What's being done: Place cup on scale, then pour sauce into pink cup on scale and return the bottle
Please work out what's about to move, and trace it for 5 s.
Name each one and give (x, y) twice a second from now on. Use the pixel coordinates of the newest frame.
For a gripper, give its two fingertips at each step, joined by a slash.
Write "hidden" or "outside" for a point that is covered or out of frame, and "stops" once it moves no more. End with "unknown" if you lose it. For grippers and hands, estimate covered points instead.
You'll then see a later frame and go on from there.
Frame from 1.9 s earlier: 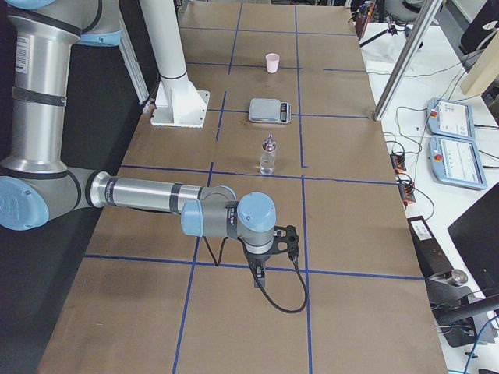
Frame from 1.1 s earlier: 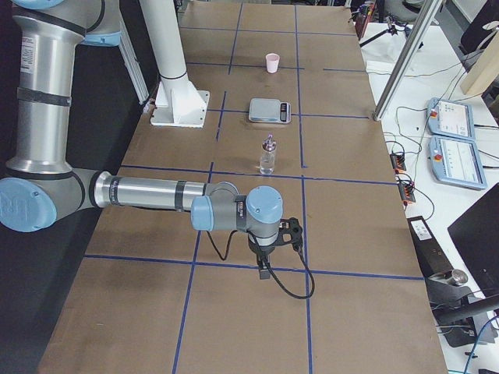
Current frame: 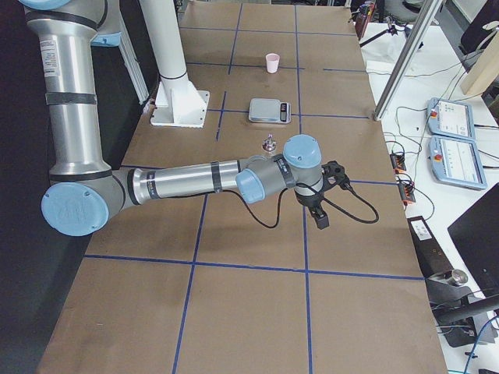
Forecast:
robot's left gripper: outside outside/(296, 3) (297, 23)/(294, 27) (289, 42)/(287, 47) (285, 45)/(283, 52) (281, 50)/(280, 55) (277, 52)/(275, 57) (276, 55)/(275, 56) (276, 55)/(276, 55) (278, 55)/(278, 55) (286, 60)/(286, 60)

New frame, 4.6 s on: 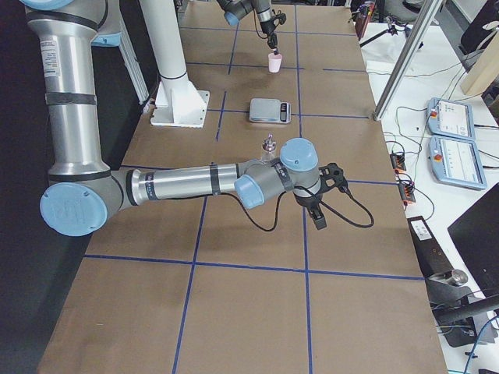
pink cup: (274, 62) (278, 73) (281, 84) (279, 93) (272, 99) stops
robot's left gripper: (279, 56)/(279, 56) (288, 62)/(288, 62) (285, 79)/(285, 79) (274, 90)/(274, 90) (273, 90)/(273, 91) (273, 90)/(273, 91) (271, 78)/(271, 85) (286, 56)/(283, 65) (306, 20)/(300, 30) outside outside
robot's right gripper: (308, 202)/(319, 225) (308, 202)/(319, 225) (308, 203)/(319, 226) (308, 202)/(319, 225) (308, 202)/(319, 225) (308, 202)/(319, 225) (308, 201)/(319, 224) (308, 179)/(315, 202) (295, 136)/(298, 158) (274, 114)/(275, 133) (257, 115)/(257, 133)

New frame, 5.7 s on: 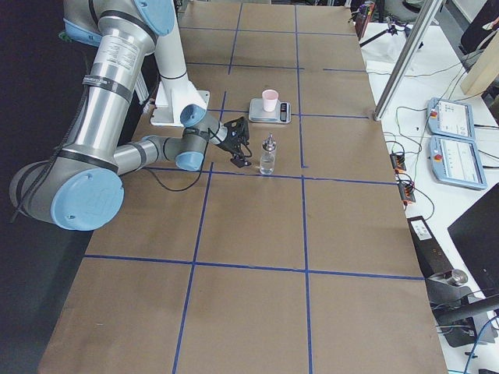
clear glass sauce bottle: (267, 156) (267, 156) (267, 156) (267, 156) (267, 156) (267, 156) (268, 155) (270, 151) (271, 148) (273, 143) (278, 136)
robot's right gripper: (248, 147)/(250, 166) (248, 154)/(250, 171) (250, 156)/(253, 171) (255, 155)/(259, 170) (262, 153)/(266, 168) (266, 153)/(269, 168) (270, 154)/(273, 168) (272, 154)/(276, 168) (276, 154)/(279, 164) (279, 142)/(281, 152) (284, 131)/(288, 140)

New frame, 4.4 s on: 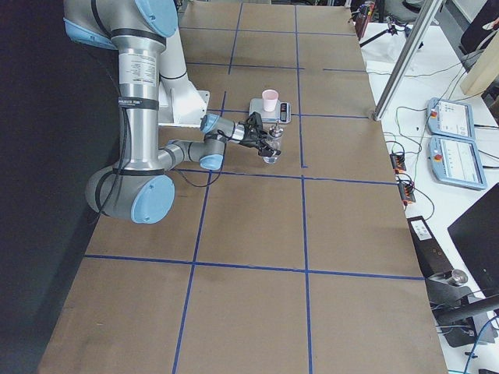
clear glass sauce bottle: (273, 144) (277, 136) (282, 129) (286, 121) (283, 114) (280, 106) stops
robot's right gripper: (278, 143)/(281, 153) (283, 133)/(287, 142) (288, 124)/(292, 133) (290, 120)/(295, 126) (287, 117)/(293, 116) (283, 113)/(288, 105) (285, 112)/(289, 101) stops

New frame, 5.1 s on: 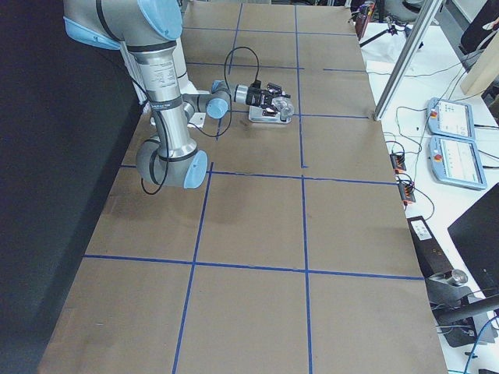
clear glass sauce bottle: (281, 104) (281, 104) (281, 103) (280, 100) (279, 89) (277, 87) (274, 106) (270, 126) (269, 138) (268, 146) (267, 152)
robot's right gripper: (288, 112)/(291, 99) (288, 112)/(291, 99) (288, 111)/(291, 99) (286, 109)/(290, 100) (284, 100)/(288, 99) (282, 86)/(286, 92) (279, 104)/(283, 112) (276, 128)/(278, 137) (274, 139)/(276, 149) (273, 147)/(273, 158) (272, 152)/(273, 163)

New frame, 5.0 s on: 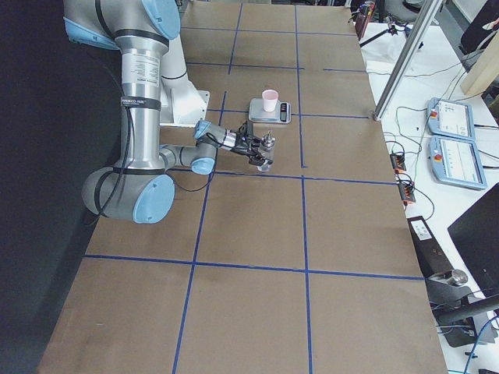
robot's right gripper: (272, 152)/(273, 163) (272, 155)/(272, 165) (272, 157)/(272, 167) (272, 157)/(272, 168) (271, 157)/(272, 168) (270, 154)/(271, 169) (268, 155)/(269, 170) (261, 154)/(263, 169) (248, 157)/(250, 172) (244, 175)/(247, 192) (264, 190)/(268, 207)

